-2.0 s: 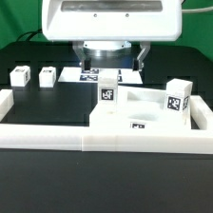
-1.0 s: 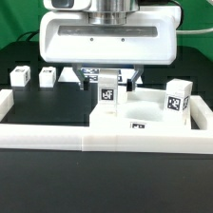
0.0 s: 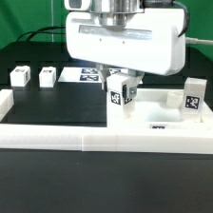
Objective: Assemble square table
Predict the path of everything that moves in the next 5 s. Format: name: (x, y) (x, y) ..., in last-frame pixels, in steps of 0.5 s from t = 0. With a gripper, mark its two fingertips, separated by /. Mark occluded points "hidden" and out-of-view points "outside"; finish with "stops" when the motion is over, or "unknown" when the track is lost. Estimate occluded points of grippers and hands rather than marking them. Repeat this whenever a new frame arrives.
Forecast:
white tagged table leg: (121, 96) (127, 97) (128, 98) (124, 100) (124, 100) (124, 100) stops
white tagged table leg: (193, 101) (195, 103) (195, 103) stops
gripper: (111, 93)/(126, 96) (121, 93)/(126, 98) (126, 93)/(128, 98) (121, 92)/(149, 98) (106, 92)/(148, 95) (102, 93)/(144, 93) (113, 92)/(131, 94) (116, 91)/(122, 96) (119, 91)/(120, 96) (96, 88)/(123, 94) (95, 89)/(134, 90)

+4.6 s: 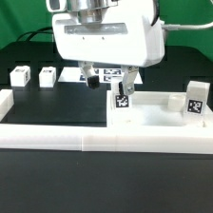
white square tabletop: (160, 117) (160, 117) (159, 117) (155, 117) (155, 117) (159, 117) stops
white tagged table leg: (122, 101) (122, 101) (121, 101) (117, 101) (116, 101) (122, 101) stops
white tagged table leg: (196, 104) (196, 104) (194, 104) (191, 104) (190, 104) (195, 104) stops
gripper: (95, 89)/(123, 94) (95, 89)/(137, 88) (94, 99)/(136, 93) (105, 97)/(124, 95) (110, 95)/(127, 97) (122, 96)/(130, 101) (132, 97)/(129, 103) (132, 95)/(128, 105) (116, 94)/(136, 104) (104, 97)/(142, 101) (113, 99)/(129, 101)

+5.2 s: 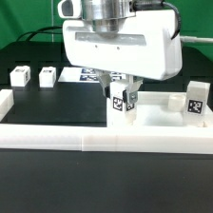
white square tabletop: (160, 117) (160, 116) (160, 114) (159, 116) (159, 117) (159, 117) (159, 117) (159, 117) (158, 115) (157, 113) (157, 113)
gripper: (113, 98)/(127, 102) (118, 96)/(122, 102) (123, 95)/(117, 102) (124, 95)/(118, 102) (120, 95)/(134, 108) (109, 97)/(142, 104) (114, 97)/(143, 103) (122, 98)/(135, 103) (123, 98)/(127, 105) (131, 99)/(126, 106) (132, 98)/(124, 106)

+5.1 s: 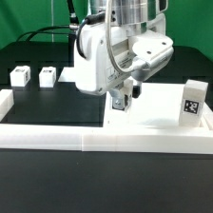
gripper: (132, 98)/(123, 106) (135, 96)/(119, 109) (136, 95)/(117, 110) (136, 95)/(118, 110) (136, 95)/(118, 110) (142, 74)/(132, 87) (139, 60)/(149, 70) (121, 63)/(154, 69) (103, 73)/(142, 75) (100, 80)/(138, 83) (91, 98)/(127, 102)

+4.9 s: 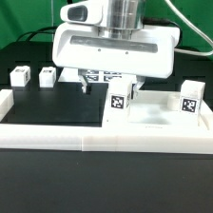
white square tabletop: (155, 115) (155, 115) (155, 115) (155, 115) (151, 115) (141, 115) (141, 115) (141, 115) (120, 109) (106, 105) (107, 104)
white tagged table leg: (119, 101) (119, 101) (119, 101) (119, 101) (115, 100) (104, 100) (104, 100) (104, 100) (97, 97) (96, 95) (121, 95)
white tagged table leg: (190, 103) (190, 103) (190, 103) (190, 103) (187, 103) (176, 103) (176, 103) (176, 103) (160, 94) (149, 85) (151, 81)
gripper: (91, 95)/(127, 98) (84, 103)/(120, 106) (79, 98)/(115, 99) (75, 108)/(111, 110) (76, 110)/(112, 112) (92, 111)/(96, 111) (92, 111)/(95, 111) (92, 111)/(95, 111) (83, 108)/(86, 108) (68, 110)/(71, 109) (84, 115)/(86, 114)

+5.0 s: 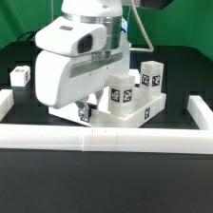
white square tabletop: (107, 104) (94, 104) (101, 105) (89, 105) (102, 98) (107, 100) (92, 110) (85, 113) (118, 112) (144, 109) (149, 108)
white tagged table leg: (121, 95) (118, 93) (134, 92) hidden hidden hidden hidden hidden hidden hidden hidden
white tagged table leg: (151, 81) (131, 76) hidden hidden hidden (108, 61) (82, 74) (60, 81) (85, 80) (110, 72) (114, 70)
gripper: (84, 115)/(86, 114) (83, 117)/(84, 115) (113, 118)/(112, 117) (103, 119)/(102, 117) (123, 118)/(121, 116) (152, 113)/(150, 111) (134, 114)/(130, 113) (129, 113)/(125, 113) (168, 109)/(165, 109) (186, 108)/(183, 107) (190, 108)/(187, 107)

